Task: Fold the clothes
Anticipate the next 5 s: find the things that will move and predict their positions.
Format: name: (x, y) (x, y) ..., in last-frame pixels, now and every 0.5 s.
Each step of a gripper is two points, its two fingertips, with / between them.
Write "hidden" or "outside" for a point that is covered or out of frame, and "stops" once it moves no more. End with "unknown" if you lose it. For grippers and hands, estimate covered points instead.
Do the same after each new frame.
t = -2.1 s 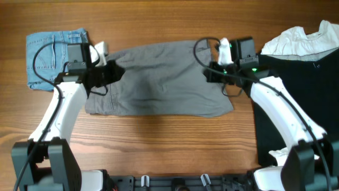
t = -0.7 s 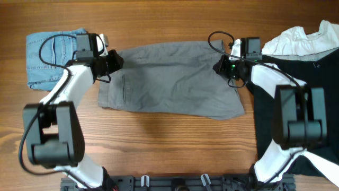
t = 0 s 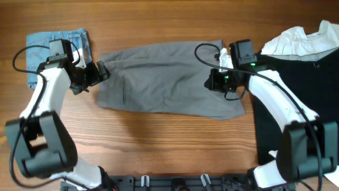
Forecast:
grey shorts: (172, 80) (172, 80) (179, 81) (145, 90) (137, 91) (144, 92) (149, 92) stops
robot's left gripper: (89, 84)/(110, 74) (101, 82)/(114, 78) (119, 81)/(119, 80) (89, 86)/(89, 86) (100, 64)/(101, 64) (154, 77)/(156, 77) (165, 91)/(176, 91) (123, 64)/(123, 64) (123, 94)/(123, 94) (123, 99)/(123, 99) (146, 72)/(146, 72)
robot's right gripper: (207, 85)/(208, 85) (206, 89)/(207, 90) (206, 89)/(207, 89) (210, 92)/(210, 92) (211, 87)/(211, 87) (211, 87)/(212, 87) (211, 87)/(212, 87) (183, 91)/(184, 91) (175, 111)/(175, 111) (181, 108)/(181, 108) (181, 89)/(182, 89)

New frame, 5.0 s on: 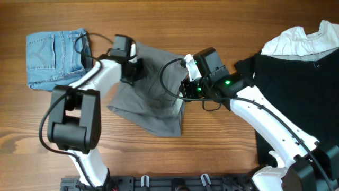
grey shorts: (151, 90) (151, 90) (152, 92) (153, 91) (154, 89) (155, 86) (157, 86) (159, 86) (165, 84) (171, 83) (176, 82)
robot's left gripper: (146, 72)/(146, 72) (118, 82)/(121, 81) (114, 94)/(120, 90) (126, 106)/(126, 106) (119, 73)/(121, 71) (114, 87)/(121, 82) (122, 109)/(134, 99) (139, 111)/(149, 93) (148, 96)/(157, 85) (147, 91)/(156, 85) (149, 89)/(159, 84)
robot's right gripper: (181, 89)/(182, 89) (166, 104)/(166, 103) (173, 121)/(174, 121) (176, 114)/(176, 115) (174, 87)/(175, 86) (167, 89)/(167, 89) (165, 99)/(165, 99) (165, 99)/(165, 99) (165, 99)/(165, 99) (166, 99)/(166, 99) (182, 81)/(182, 81)

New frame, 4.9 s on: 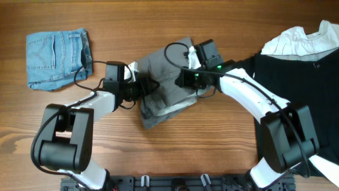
grey shorts: (176, 82) (176, 82) (176, 82) (138, 60) (76, 28) (58, 21) (45, 15) (46, 11) (56, 10) (66, 19) (64, 33)
robot's left gripper: (149, 89)/(159, 84) (150, 88)/(161, 82) (159, 86)/(160, 85) (158, 76)/(158, 76) (69, 16)/(70, 16) (46, 25)/(47, 24) (26, 3)/(26, 2) (42, 7)/(42, 6) outside (55, 9)/(55, 9) (48, 56)/(49, 48)
robot's right gripper: (179, 82)/(179, 82) (187, 90)/(187, 90) (187, 91)/(187, 91) (196, 83)/(196, 83) (201, 79)/(201, 79) (203, 83)/(203, 83) (203, 86)/(204, 86) (204, 88)/(205, 88) stops

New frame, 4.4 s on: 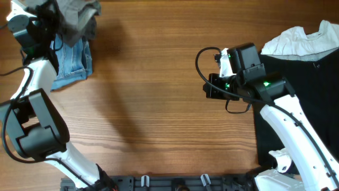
grey shorts: (66, 16) (64, 30) (62, 44) (63, 49) (64, 49) (62, 50) stops
robot's left gripper: (54, 2)/(54, 1) (48, 47)/(49, 42) (17, 68)/(19, 62) (47, 44)/(48, 43) (62, 67)/(62, 67) (53, 45)/(73, 43) (60, 94)/(95, 93) stops
robot's right gripper: (205, 89)/(205, 89) (205, 88)/(205, 88) (205, 88)/(206, 88) (206, 89)/(206, 89) (206, 89)/(206, 89) (221, 72)/(226, 72) (232, 89)/(266, 82) (230, 94)/(263, 87) (240, 91)/(280, 76) (235, 105)/(266, 97) (226, 105)/(253, 97)

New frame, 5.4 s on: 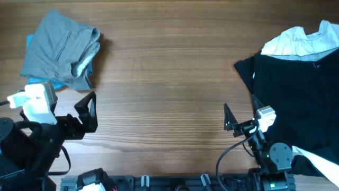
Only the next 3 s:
robot's left gripper: (58, 95)/(94, 93) (59, 96)/(94, 94) (63, 84)/(102, 90) (85, 99)/(117, 105) (95, 98)/(123, 104) stops

